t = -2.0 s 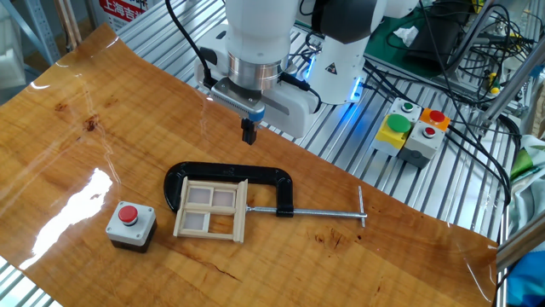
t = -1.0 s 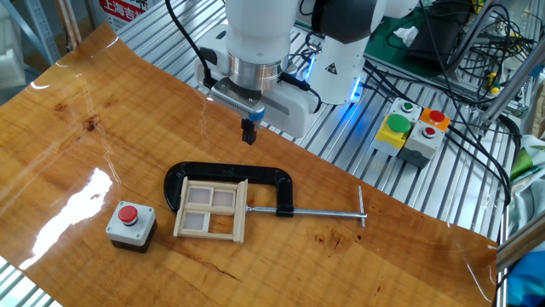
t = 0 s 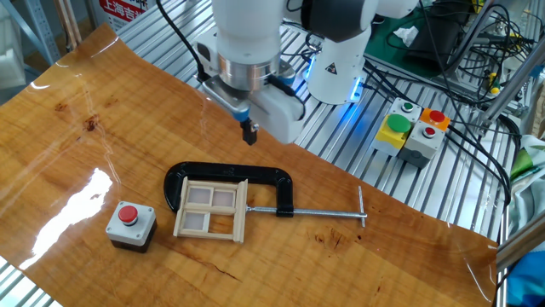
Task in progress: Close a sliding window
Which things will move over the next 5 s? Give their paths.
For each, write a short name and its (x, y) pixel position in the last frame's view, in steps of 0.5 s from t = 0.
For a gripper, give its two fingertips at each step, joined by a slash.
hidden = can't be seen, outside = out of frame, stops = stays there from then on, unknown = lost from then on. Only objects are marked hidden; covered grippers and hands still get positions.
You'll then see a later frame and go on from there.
gripper: (249, 141)/(249, 141) (239, 141)/(239, 141) (228, 153)/(228, 153) (221, 157)/(221, 157) (221, 158)/(221, 158) (220, 158)/(220, 158) (217, 160)/(217, 160) (207, 171)/(207, 171) (205, 188)/(205, 188) (203, 200)/(203, 200) (203, 206)/(203, 206)

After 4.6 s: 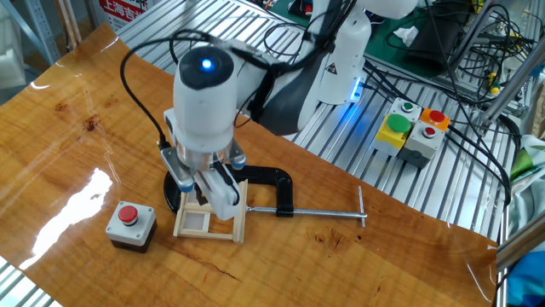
gripper: (203, 202)/(203, 202) (203, 208)/(203, 208) (198, 216)/(198, 216) (196, 218)/(196, 218) (196, 221)/(196, 221) (196, 221)/(196, 221) (196, 222)/(196, 222) (197, 221)/(197, 221) (197, 221)/(197, 221) (199, 221)/(199, 221) (203, 220)/(203, 220)

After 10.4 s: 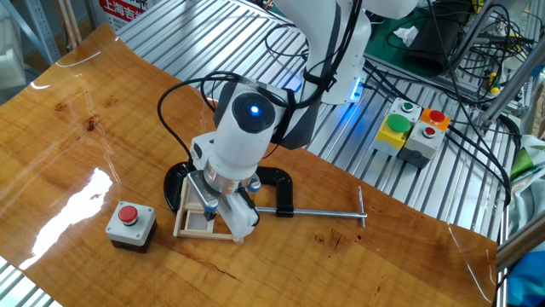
wood-framed sliding window pane: (200, 222) (200, 222) (200, 222) (202, 222) (206, 223) (213, 223) (215, 223) (217, 223) (221, 223) stops
gripper: (209, 217)/(209, 217) (206, 218)/(206, 218) (204, 220)/(204, 220) (205, 220)/(205, 220) (208, 220)/(208, 220) (215, 220)/(215, 220) (215, 220)/(215, 220) (220, 220)/(220, 220) (230, 218)/(230, 218) (233, 216)/(233, 216) (234, 216)/(234, 216)

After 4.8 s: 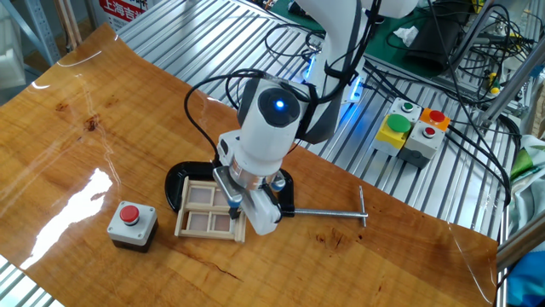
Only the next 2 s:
gripper: (234, 216)/(234, 216) (237, 210)/(237, 210) (239, 198)/(239, 198) (238, 192)/(238, 192) (232, 173)/(232, 173)

